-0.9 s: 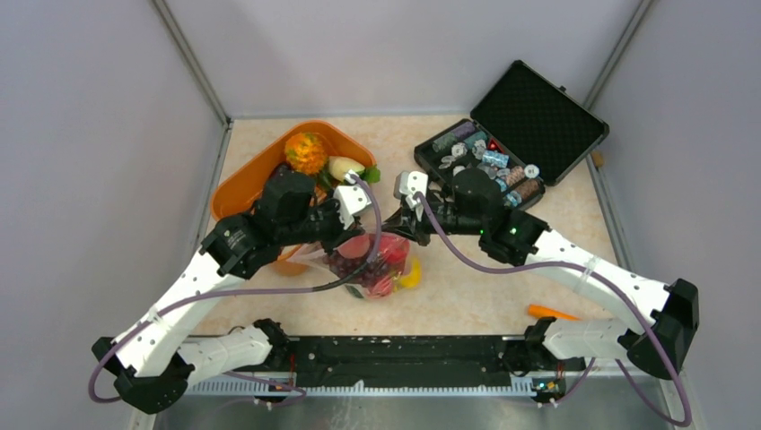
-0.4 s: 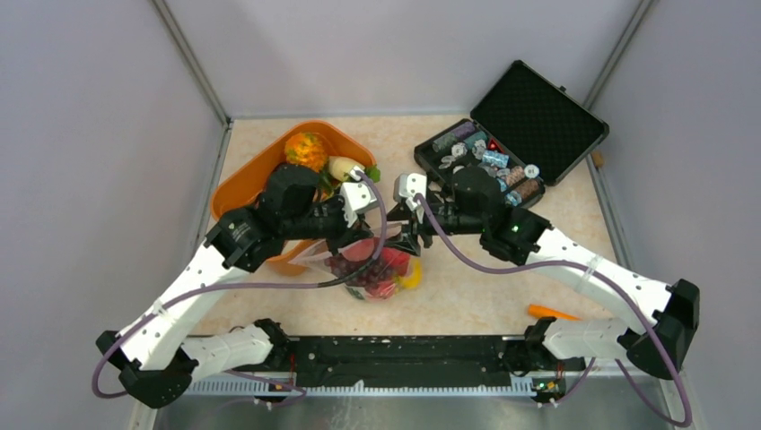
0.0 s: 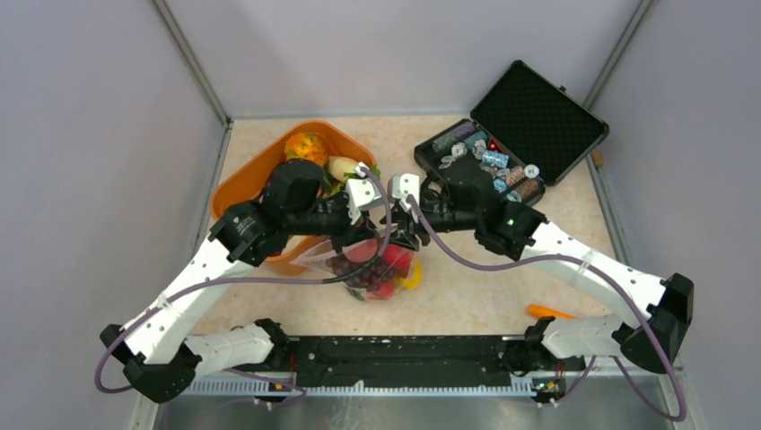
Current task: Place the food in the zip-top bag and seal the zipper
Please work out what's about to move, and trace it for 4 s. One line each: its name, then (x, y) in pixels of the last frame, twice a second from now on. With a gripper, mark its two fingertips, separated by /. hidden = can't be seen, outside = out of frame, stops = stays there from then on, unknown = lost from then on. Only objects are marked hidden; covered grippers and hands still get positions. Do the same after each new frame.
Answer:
clear zip-top bag of toy fruit: (370, 264) (370, 263) (378, 259) (387, 254) (396, 249) (403, 244) (414, 233) (417, 224) (420, 216)
robot's left gripper: (379, 233)/(379, 233) (378, 230)/(378, 230) (352, 234)/(352, 234) (340, 234)/(340, 234) (331, 235)/(331, 235) (310, 217)/(336, 246) (308, 201)/(341, 227) (293, 188)/(331, 200) (260, 180)/(295, 170)
robot's right gripper: (379, 240)/(380, 225) (380, 231)/(380, 231) (391, 224)/(391, 224) (413, 210)/(413, 210) (420, 203)/(420, 203) (427, 197)/(427, 197) (447, 191)/(448, 190) (455, 182)/(482, 172) (504, 149)/(534, 151)

